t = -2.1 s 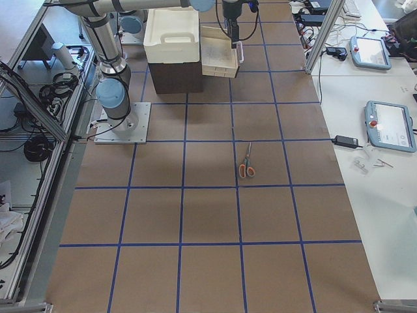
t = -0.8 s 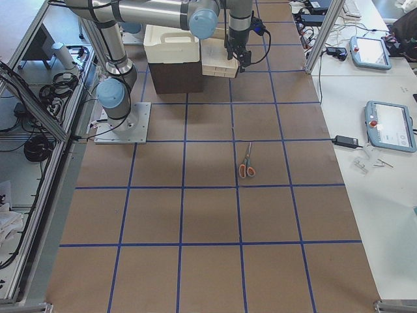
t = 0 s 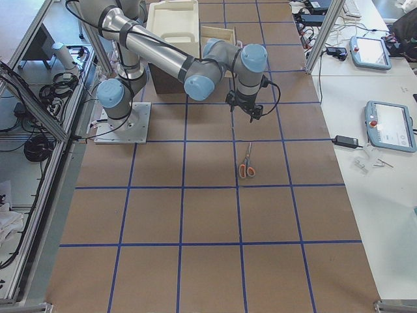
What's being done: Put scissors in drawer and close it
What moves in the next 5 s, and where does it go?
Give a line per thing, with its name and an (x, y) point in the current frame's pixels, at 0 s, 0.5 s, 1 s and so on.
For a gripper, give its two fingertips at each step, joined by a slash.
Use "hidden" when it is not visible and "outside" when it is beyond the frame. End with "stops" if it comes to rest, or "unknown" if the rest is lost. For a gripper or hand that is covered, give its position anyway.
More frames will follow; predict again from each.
orange-handled scissors: (247, 164) (247, 164) (247, 164) (247, 164) (247, 161) (248, 153) (247, 120) (243, 79) (233, 56) (227, 49) (223, 49)
robot's right gripper: (233, 111)/(251, 121) (240, 143)/(260, 147) (239, 158)/(258, 160) (236, 159)/(252, 162) (241, 163)/(248, 164) (244, 155)/(251, 157) (246, 120)/(253, 121) (239, 78)/(246, 78) (229, 53)/(235, 52) (221, 45)/(227, 44) (217, 48)/(223, 48)

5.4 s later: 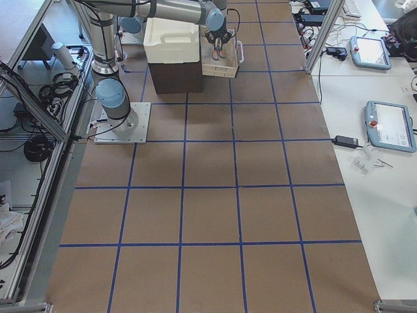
robot's left gripper: outside outside outside outside outside outside outside outside outside/(229, 2) (235, 4)/(237, 14) (242, 20)/(245, 30)
robot's right gripper: (215, 49)/(221, 49) (213, 52)/(218, 52) (212, 54)/(218, 54) (210, 48)/(224, 49) (213, 36)/(229, 38) (214, 40)/(233, 45) (215, 44)/(232, 54) (227, 43)/(236, 57) (231, 38)/(233, 51) (228, 35)/(230, 47) (226, 34)/(229, 46)

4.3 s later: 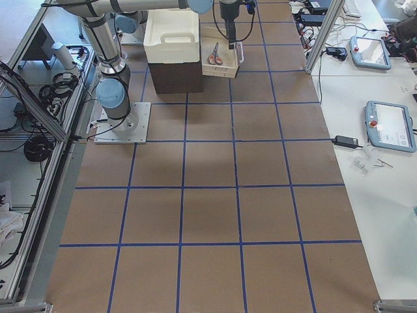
orange-handled scissors: (215, 55) (215, 55) (215, 55) (215, 55) (215, 55) (215, 55) (214, 55) (213, 54) (210, 54) (205, 53) (200, 53)
wooden drawer with white handle: (219, 52) (219, 52) (219, 52) (219, 52) (219, 52) (219, 52) (218, 52) (216, 51) (214, 51) (208, 50) (202, 50)
robot's left gripper: outside/(234, 9) (239, 13)/(242, 23) (245, 33)/(248, 43) (251, 45)/(252, 55) (249, 50)/(251, 61) (247, 55)/(249, 65) (242, 56)/(244, 66) (240, 54)/(243, 65) (237, 50)/(240, 61) (231, 46)/(234, 57) (226, 44)/(228, 55)

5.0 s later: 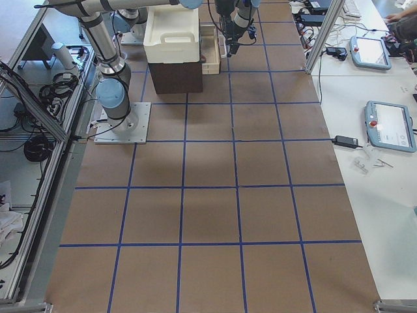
wooden drawer with white handle: (203, 50) (193, 50) (186, 50) stops
robot's left gripper: (226, 44)/(228, 55) (216, 43)/(219, 54) (208, 40)/(210, 52) (207, 35)/(209, 47) (206, 18)/(209, 29) outside/(199, 7) outside/(199, 7) outside outside outside outside

